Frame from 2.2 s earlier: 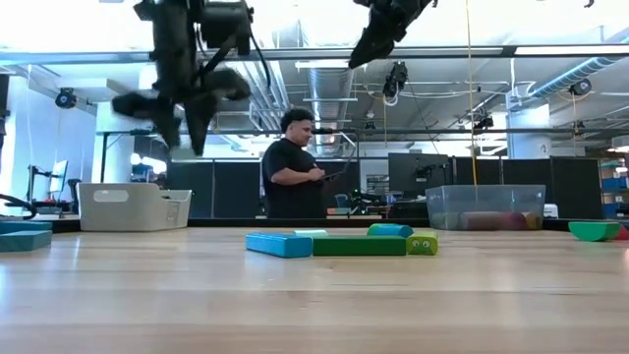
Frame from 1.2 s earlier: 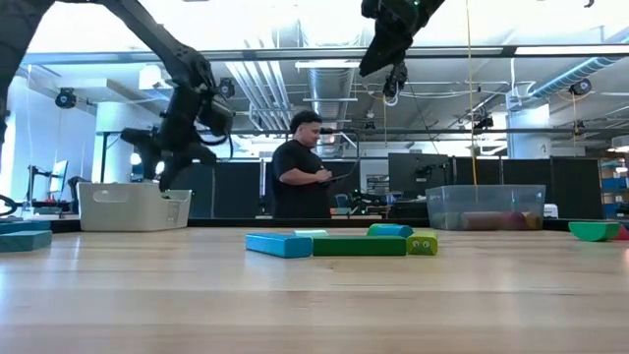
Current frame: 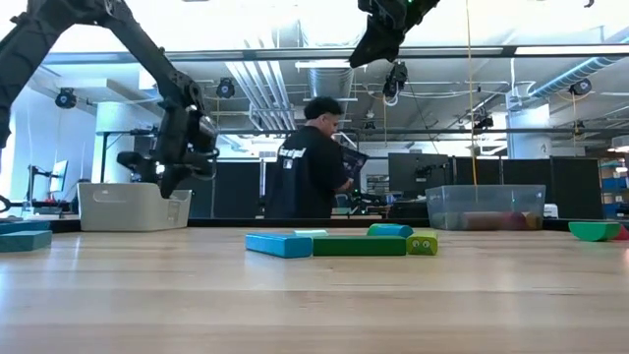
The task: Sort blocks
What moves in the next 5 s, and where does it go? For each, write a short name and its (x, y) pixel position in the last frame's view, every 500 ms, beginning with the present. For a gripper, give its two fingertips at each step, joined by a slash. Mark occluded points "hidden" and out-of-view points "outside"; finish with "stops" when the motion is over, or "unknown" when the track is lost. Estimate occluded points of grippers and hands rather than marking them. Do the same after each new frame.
dark teal block: (25, 229) (25, 229) (25, 229) (25, 229) (25, 229) (25, 229) (25, 229) (25, 229) (25, 229) (66, 199) (134, 163)
left gripper: (153, 194)/(165, 200) (155, 211)/(168, 215) (160, 195)/(177, 199) (161, 160)/(175, 164) (145, 136)/(154, 139) (115, 129)/(120, 131) (40, 185)/(48, 188) (12, 217)/(19, 222) (6, 230)/(13, 234) (55, 201)/(60, 204) (130, 165)/(135, 169)
right gripper: (349, 65)/(353, 68) (351, 67)/(354, 70) (352, 67)/(356, 71) (356, 66)/(359, 71) (356, 55)/(357, 66) (349, 41)/(350, 53) (323, 14)/(326, 18) (326, 9)/(328, 13) (331, 17)/(334, 21) (337, 18)/(343, 29) (338, 14)/(346, 33)

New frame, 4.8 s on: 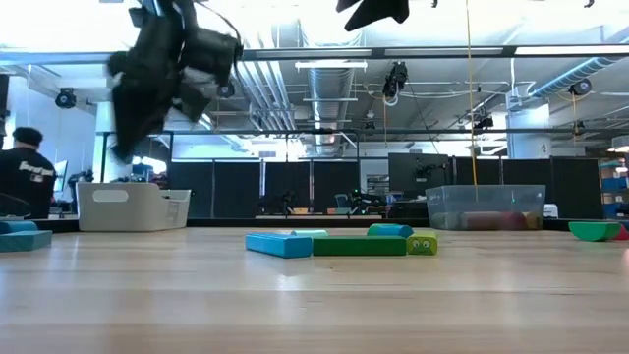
dark teal block: (125, 154) (149, 177) (163, 191) hidden hidden hidden hidden hidden hidden hidden hidden
left gripper: (120, 157)/(126, 161) (144, 178)/(150, 181) (159, 195)/(165, 198) (159, 206)/(166, 209) (160, 211)/(168, 214) (161, 215)/(172, 217) (158, 211)/(174, 214) (154, 185)/(173, 191) (139, 120)/(144, 126) (40, 149)/(43, 160) (0, 174)/(3, 185)
right gripper: (337, 11)/(345, 30) (338, 18)/(348, 37) (340, 24)/(351, 41) (342, 26)/(353, 43) (343, 26)/(354, 43) (353, 31)/(364, 48) (353, 31)/(364, 49) (352, 30)/(362, 48) (351, 29)/(356, 44) outside outside

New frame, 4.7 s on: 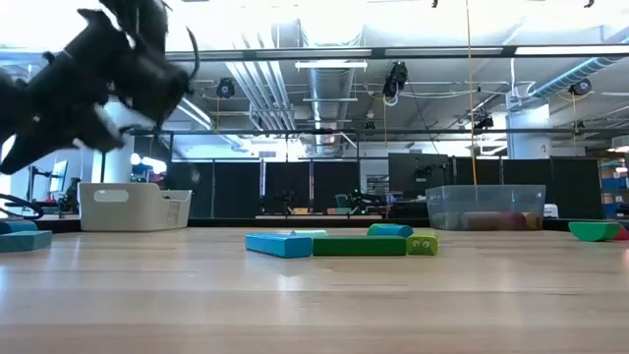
blue rounded block: (16, 229) (19, 229) (22, 229) (26, 229) (25, 229) (25, 229) hidden hidden (165, 155) (161, 181) hidden
left gripper: (0, 161)/(3, 173) (0, 183)/(3, 194) (0, 205)/(4, 214) (0, 227)/(4, 235) (0, 228)/(6, 235) (1, 228)/(9, 235) (7, 230)/(12, 234) (31, 221)/(37, 225) (141, 168)/(147, 170) (158, 182)/(164, 184) (159, 200)/(166, 203)

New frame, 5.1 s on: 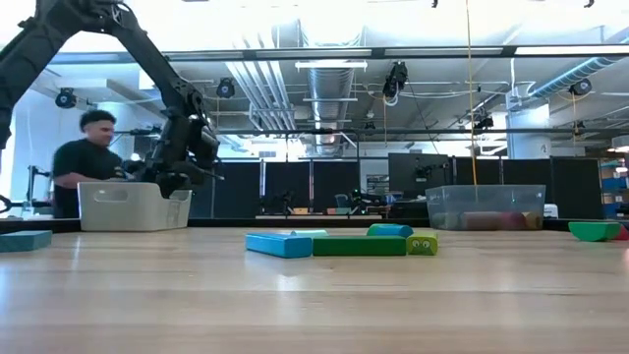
left gripper: (157, 202)/(169, 206) (152, 184)/(172, 189) (121, 123)/(136, 130) outside outside (0, 215)/(0, 228) (0, 236)/(0, 245) (0, 237)/(0, 242) (45, 179)/(56, 184) (130, 151)/(141, 156) (153, 176)/(165, 181)

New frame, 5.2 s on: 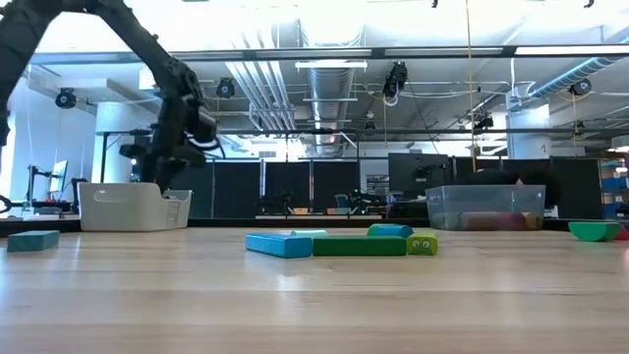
green rounded block: (384, 231) (384, 231) (384, 231) (384, 231) (383, 231) (381, 231) (378, 231) (370, 211) (357, 177) (344, 144) (288, 4)
left gripper: (150, 190)/(162, 195) (154, 201)/(168, 206) (153, 186)/(175, 192) (157, 112)/(195, 123) (149, 79)/(188, 91) (133, 74)/(164, 85) (117, 69)/(139, 78) (122, 64)/(139, 71) (143, 58)/(156, 63) (163, 53)/(172, 55) outside
right gripper: outside outside outside (402, 100)/(408, 105) (396, 126)/(406, 131) (387, 170)/(404, 173) (378, 214)/(402, 216) (367, 211)/(389, 213) (353, 177)/(370, 180) (340, 144)/(350, 147) (289, 7)/(293, 12)

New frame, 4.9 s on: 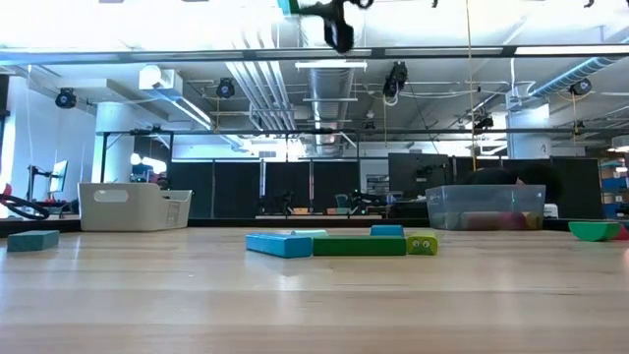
green rounded block: (288, 4) hidden hidden hidden hidden hidden hidden hidden (163, 196) hidden hidden
left gripper: outside outside outside outside outside outside (209, 5)/(215, 10) (190, 81)/(196, 85) (165, 177)/(172, 180) (159, 204)/(171, 208) (150, 184)/(170, 189)
right gripper: (289, 7)/(293, 12) outside outside outside outside outside outside outside outside outside (349, 6)/(359, 45)

